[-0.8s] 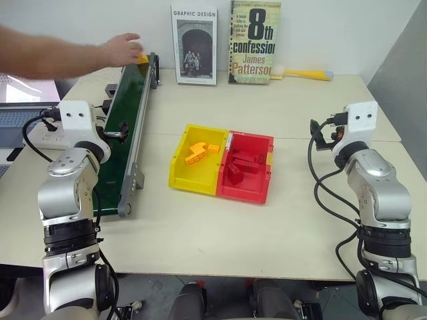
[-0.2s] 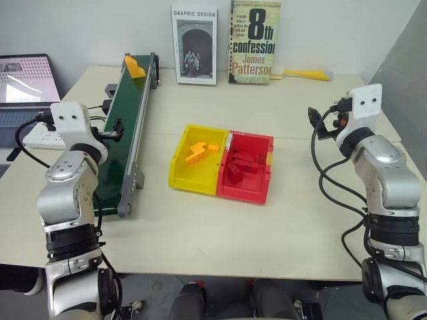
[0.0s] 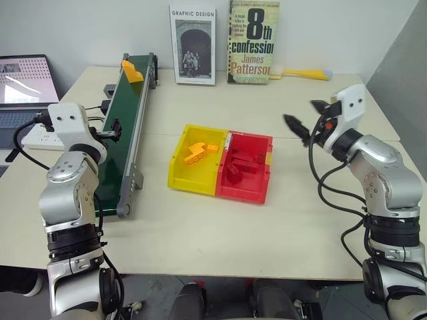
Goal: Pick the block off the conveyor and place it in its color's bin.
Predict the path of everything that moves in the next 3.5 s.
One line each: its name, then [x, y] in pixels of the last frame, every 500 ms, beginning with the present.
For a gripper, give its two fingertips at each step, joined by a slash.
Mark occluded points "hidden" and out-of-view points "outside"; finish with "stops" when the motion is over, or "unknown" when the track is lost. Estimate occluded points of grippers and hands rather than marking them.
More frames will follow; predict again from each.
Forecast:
yellow-orange toy block: [131, 72] [131, 85] [125, 101] [117, 116] [117, 130] [154, 123] [193, 144] [207, 169]
left gripper: [79, 120]/[117, 119] [81, 118]/[117, 117] [91, 120]/[127, 119] [95, 122]/[130, 121] [104, 127]/[125, 125] [152, 116]/[165, 117] [197, 123]/[209, 130] [207, 133]/[221, 145]
right gripper: [284, 115]/[310, 101] [246, 141]/[261, 113] [243, 147]/[257, 114] [243, 147]/[257, 114] [243, 144]/[258, 112] [249, 155]/[263, 123] [253, 175]/[266, 142] [254, 181]/[267, 148]

